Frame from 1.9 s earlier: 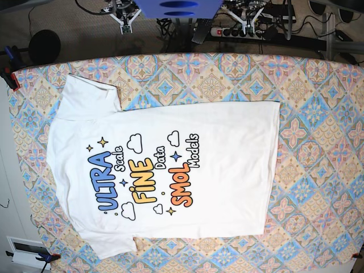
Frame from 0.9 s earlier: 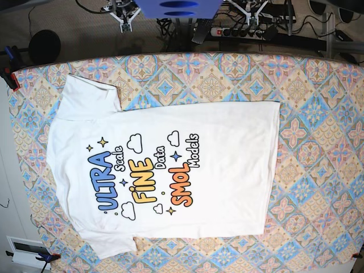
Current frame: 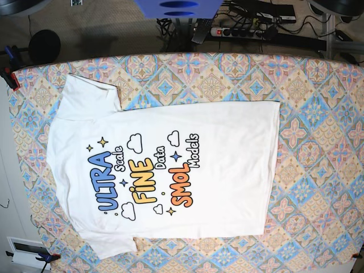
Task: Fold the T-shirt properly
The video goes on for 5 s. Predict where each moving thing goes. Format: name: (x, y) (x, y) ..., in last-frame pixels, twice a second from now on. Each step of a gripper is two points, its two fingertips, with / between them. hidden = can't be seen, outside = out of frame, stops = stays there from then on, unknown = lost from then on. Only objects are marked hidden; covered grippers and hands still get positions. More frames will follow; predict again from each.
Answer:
robot's left gripper: outside (286, 7)/(285, 7) (276, 40)/(275, 40) (283, 88)/(282, 88) (280, 92)/(273, 99) (267, 103)/(260, 110) (256, 100)/(255, 100) (258, 97)/(257, 97) stops
robot's right gripper: outside (85, 1)/(84, 1) (75, 32)/(74, 32) (77, 66)/(77, 66) (95, 80)/(94, 80) (95, 80)/(94, 80) (96, 80)/(95, 80) (99, 81)/(88, 76) (89, 83)/(80, 77) (85, 85)/(76, 79) (81, 85)/(74, 77)

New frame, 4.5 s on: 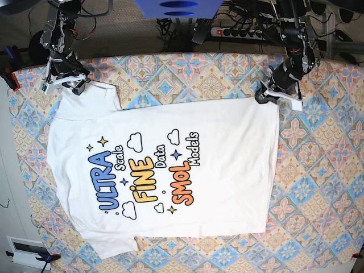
white printed T-shirt: (159, 168) (159, 168) (159, 168) (159, 168) (159, 168) (166, 159) (167, 140) (164, 131) (166, 132) (167, 143) (167, 147)
robot's left gripper: (258, 95)/(258, 95) (258, 95)/(258, 95) (258, 95)/(258, 95) (258, 95)/(258, 95) (258, 95)/(258, 95) (263, 84)/(263, 84) (264, 63)/(264, 64) (264, 54)/(264, 54) (269, 65)/(268, 65) (270, 104)/(270, 104) (265, 122)/(264, 122)
robot's right gripper: (85, 85)/(76, 79) (81, 85)/(74, 77) (79, 81)/(71, 74) (83, 78)/(75, 71) (83, 78)/(81, 77) (84, 72)/(84, 72) (73, 52)/(73, 52) (72, 39)/(71, 39) (70, 54)/(69, 54) (76, 105)/(75, 104) (90, 134)/(90, 134)

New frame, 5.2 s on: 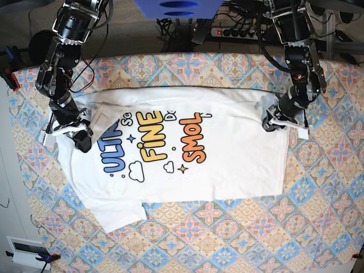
white printed T-shirt: (168, 148) (169, 152) (171, 155) (171, 155) (171, 155) (171, 155) (171, 155) (171, 155) (170, 155) (169, 153) (166, 134)
robot's left gripper: (264, 127)/(264, 128) (268, 124)/(267, 125) (278, 123)/(278, 124) (276, 114)/(268, 123) (281, 99)/(273, 107) (274, 85)/(267, 94) (269, 103)/(261, 112) (262, 104)/(261, 104) (262, 103)/(262, 104) (262, 101)/(261, 101) (263, 84)/(262, 85)
robot's right gripper: (93, 143)/(93, 143) (94, 147)/(93, 147) (82, 144)/(81, 144) (96, 138)/(90, 134) (81, 120)/(75, 115) (82, 114)/(76, 110) (82, 114)/(75, 110) (83, 99)/(78, 93) (85, 115)/(82, 109) (78, 110)/(78, 110) (70, 89)/(70, 89)

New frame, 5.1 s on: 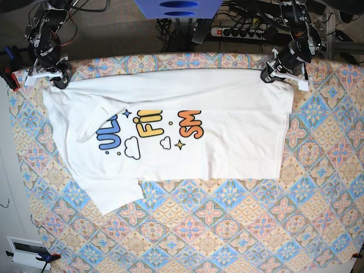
white printed T-shirt: (165, 130) (165, 120) (166, 116) stops
robot's left gripper: (264, 77)/(264, 78) (265, 63)/(264, 63) (266, 60)/(266, 61) (267, 58)/(260, 64) (297, 70)/(289, 76) (306, 127)/(298, 134) (289, 155)/(280, 162) (277, 155)/(268, 161) (268, 149)/(268, 149) (276, 139)/(275, 139) (278, 137)/(277, 137)
robot's right gripper: (68, 82)/(68, 82) (68, 71)/(68, 71) (67, 65)/(66, 64) (62, 63)/(58, 56) (36, 73)/(30, 67) (59, 117)/(50, 113) (81, 151)/(72, 148) (80, 146)/(70, 143) (85, 144)/(76, 142) (82, 165)/(70, 164) (85, 159)/(74, 159)

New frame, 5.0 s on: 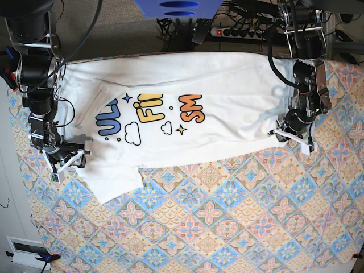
robot's left gripper: (278, 137)/(277, 137) (280, 137)/(280, 137) (281, 137)/(280, 137) (281, 137)/(280, 138) (288, 135)/(288, 135) (288, 131)/(287, 132) (285, 131)/(285, 131) stops
robot's right gripper: (85, 159)/(74, 159) (83, 154)/(73, 153) (80, 150)/(75, 149) (81, 155)/(80, 155) (69, 141)/(68, 141) (72, 142)/(68, 143) (82, 174)/(70, 174) (86, 161)/(74, 161) (88, 154)/(72, 156) (83, 158)/(80, 158) (82, 167)/(81, 168)

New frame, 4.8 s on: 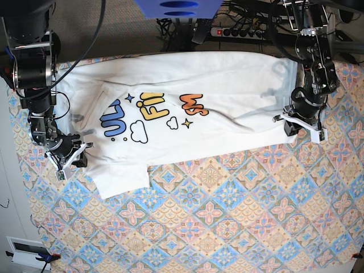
white printed T-shirt: (168, 111) (170, 104) (167, 99) (163, 93) (161, 90) stops
robot's left gripper: (286, 131)/(285, 131) (293, 132)/(292, 132) (290, 107)/(290, 107) (290, 89)/(290, 89) (286, 83)/(282, 84) (286, 85)/(280, 87) (286, 86)/(280, 88) (288, 88)/(274, 93) (287, 91)/(273, 97) (291, 96)/(279, 103) (292, 107)/(279, 113)
robot's right gripper: (86, 158)/(85, 158) (77, 153)/(76, 153) (65, 136)/(64, 137) (66, 126)/(65, 126) (65, 119)/(62, 120) (51, 129)/(42, 131) (84, 154)/(76, 159) (87, 151)/(79, 154) (88, 141)/(76, 145) (93, 141)/(82, 146) (97, 134)/(86, 139)

